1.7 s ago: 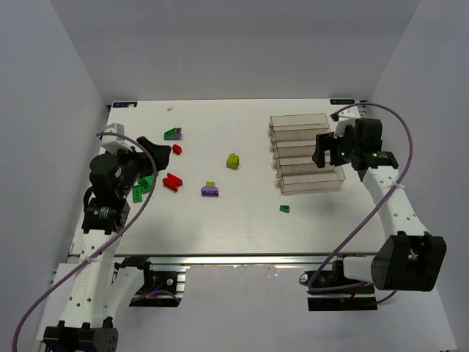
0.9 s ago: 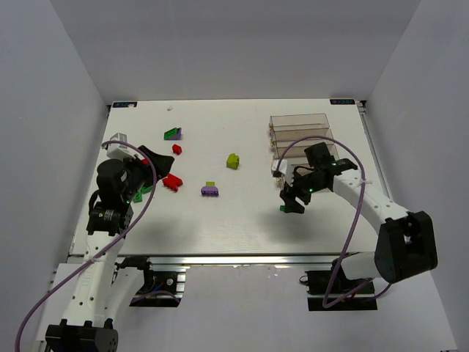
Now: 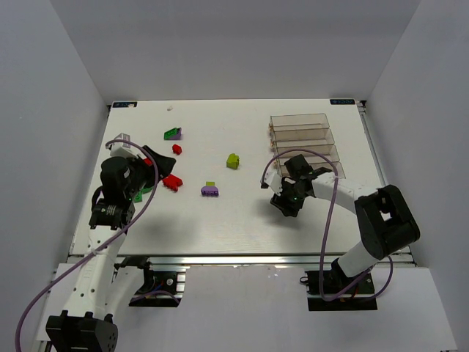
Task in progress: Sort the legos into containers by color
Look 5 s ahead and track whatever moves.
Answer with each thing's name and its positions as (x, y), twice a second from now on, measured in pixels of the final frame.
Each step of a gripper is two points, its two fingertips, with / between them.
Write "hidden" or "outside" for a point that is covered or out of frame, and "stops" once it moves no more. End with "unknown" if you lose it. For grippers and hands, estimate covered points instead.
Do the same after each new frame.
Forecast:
square green lego brick: hidden hidden hidden hidden hidden hidden hidden (147, 181) (148, 181) (171, 174) (199, 165)
robot's left gripper: (160, 167)/(174, 159) (161, 165)/(175, 158) (172, 171)/(185, 164) (177, 176)/(189, 169) (185, 184)/(198, 178) (187, 180)/(191, 178) (147, 187)/(162, 176) (143, 177)/(154, 172) (146, 178)/(155, 176) (152, 179)/(157, 177) (180, 161)/(186, 159)
robot's right gripper: (285, 215)/(289, 204) (285, 211)/(286, 208) (282, 188)/(283, 185) (305, 175)/(307, 173) (306, 176)/(310, 172) (304, 165)/(309, 160) (297, 160)/(299, 157) (296, 163)/(298, 159) (296, 163)/(299, 160) (296, 163)/(299, 160) (298, 159)/(298, 159)

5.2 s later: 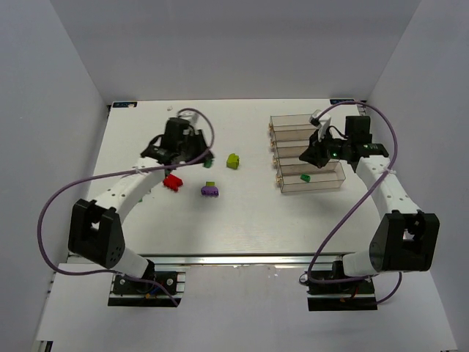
small green lego brick: (305, 177) (305, 177) (315, 178) (318, 178) (318, 178) (318, 178) (318, 178) (318, 178) (318, 178) (318, 178) (325, 177)
square green lego brick: (208, 162) (282, 168) (296, 177) (295, 179) hidden hidden hidden (295, 179) (295, 179) (295, 179) (309, 180)
chunky green lego brick: hidden (155, 170) (155, 170) hidden (155, 170) (155, 170) (156, 170) hidden hidden (299, 165) (296, 173)
robot's left gripper: (208, 156)/(214, 155) (287, 161)/(292, 161) (302, 163)/(307, 163) (295, 161)/(307, 161) (232, 149)/(239, 148) (144, 174)/(158, 166) (148, 171)/(160, 168) (154, 172)/(159, 170) (188, 158)/(193, 157) (274, 157)/(278, 157) (303, 165)/(307, 165)
robot's right gripper: (300, 157)/(300, 157) (313, 146)/(313, 146) (316, 150)/(316, 150) (316, 150)/(316, 150) (301, 168)/(308, 159) (281, 183)/(285, 175) (282, 181)/(287, 173) (283, 180)/(288, 172) (291, 171)/(291, 171) (312, 154)/(312, 154) (315, 152)/(316, 152)

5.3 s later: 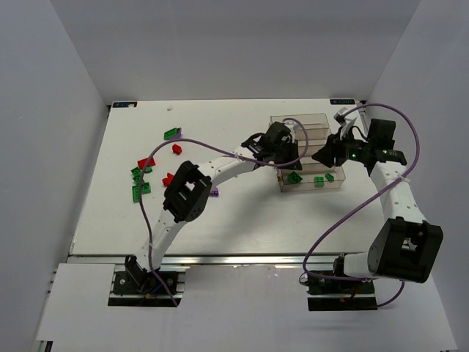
long green lego brick: (137, 194) (137, 194) (137, 194) (138, 193) (140, 192) (147, 192) (218, 176) (283, 167) (301, 168) (304, 176) (306, 184)
square green lego brick: (145, 188) (145, 188) (145, 188) hidden hidden hidden hidden hidden (143, 178) hidden hidden
robot's left gripper: (299, 167)/(301, 167) (187, 143)/(196, 137) (135, 182)/(150, 169) (128, 202)/(145, 190) (127, 205)/(146, 197) (134, 191)/(143, 188) (142, 193)/(149, 189) (228, 166)/(234, 164) (293, 165)/(299, 163) (299, 162)/(306, 161) (293, 165)/(301, 165)
robot's right gripper: (312, 156)/(318, 151) (293, 166)/(296, 159) (280, 172)/(284, 165) (280, 171)/(284, 164) (280, 170)/(285, 163) (281, 170)/(286, 162) (282, 170)/(286, 162) (298, 153)/(298, 153) (311, 144)/(311, 144) stops

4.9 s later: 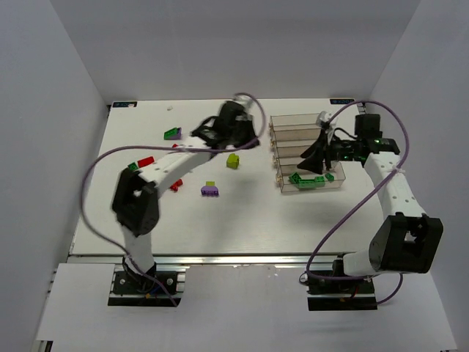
square green lego brick: hidden (143, 178) (143, 178) (148, 178) (216, 161) (289, 166) (299, 171) (303, 176) stops
robot's left gripper: (258, 143)/(258, 143) (136, 171)/(148, 162) (140, 187)/(153, 179) (139, 180)/(149, 175) (143, 178)/(150, 174) (236, 159)/(242, 158) (297, 164)/(303, 164) (295, 167)/(304, 168) (288, 156)/(289, 156) (159, 150)/(168, 145) (133, 185)/(146, 176)
robot's right gripper: (296, 165)/(300, 156) (260, 178)/(262, 168) (259, 174)/(262, 164) (262, 168)/(266, 158) (267, 165)/(271, 157) (302, 145)/(302, 145) (308, 143)/(308, 143) (308, 146)/(309, 145) (304, 149)/(307, 145) (262, 170)/(262, 167) (255, 167)/(257, 161)

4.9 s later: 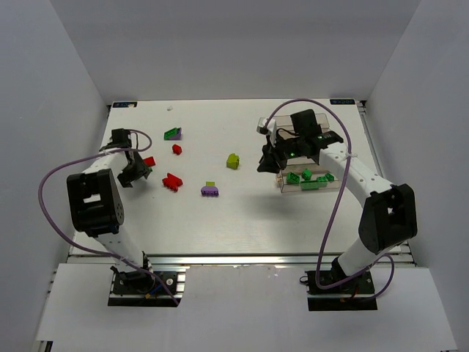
square green lego brick: (133, 175) (134, 175) (139, 173) (148, 169) (222, 158) (278, 160) (299, 169) (303, 177) (303, 177) (303, 177) hidden
robot's left gripper: (131, 185)/(144, 178) (128, 181)/(140, 175) (127, 174)/(137, 169) (136, 177)/(143, 173) (227, 154)/(233, 153) (293, 156)/(299, 156) (296, 165)/(303, 165) (293, 165)/(302, 166) (214, 144)/(227, 141) (165, 162)/(179, 154) (157, 162)/(161, 159)
robot's right gripper: (257, 169)/(259, 163) (259, 168)/(261, 161) (259, 168)/(261, 162) (262, 166)/(264, 160) (296, 142)/(296, 142) (308, 143)/(308, 143) (310, 145)/(310, 145) (308, 146)/(309, 144) (273, 153)/(275, 144) (220, 145)/(220, 127) (193, 141)/(195, 131)

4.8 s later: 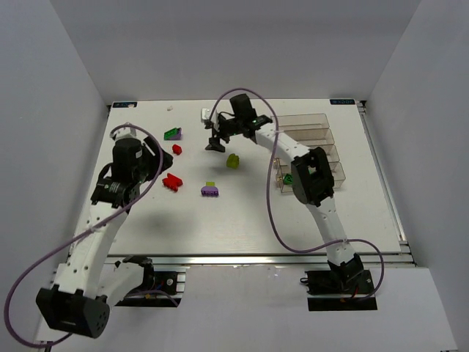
joined green and purple lego bricks: (173, 134) (173, 134) (173, 134) (173, 134) (174, 134) (176, 134) (185, 131) (203, 143) (213, 146) (216, 144) (218, 144)
robot's left gripper: (156, 165)/(171, 156) (156, 155)/(159, 153) (163, 136)/(168, 120) (166, 142)/(168, 125) (170, 141)/(171, 126) (174, 138)/(174, 131) (182, 134)/(183, 126) (209, 145)/(211, 141) (211, 137)/(211, 137) (214, 139)/(214, 139) (216, 140)/(216, 140)
robot's right gripper: (205, 148)/(205, 129) (202, 137)/(205, 127) (235, 137)/(241, 120) (263, 131)/(272, 116) (270, 133)/(279, 117) (273, 133)/(281, 118) (263, 148)/(268, 138) (241, 154)/(241, 154) (232, 159)/(229, 161) (222, 152)/(220, 153) (219, 151)/(218, 152)

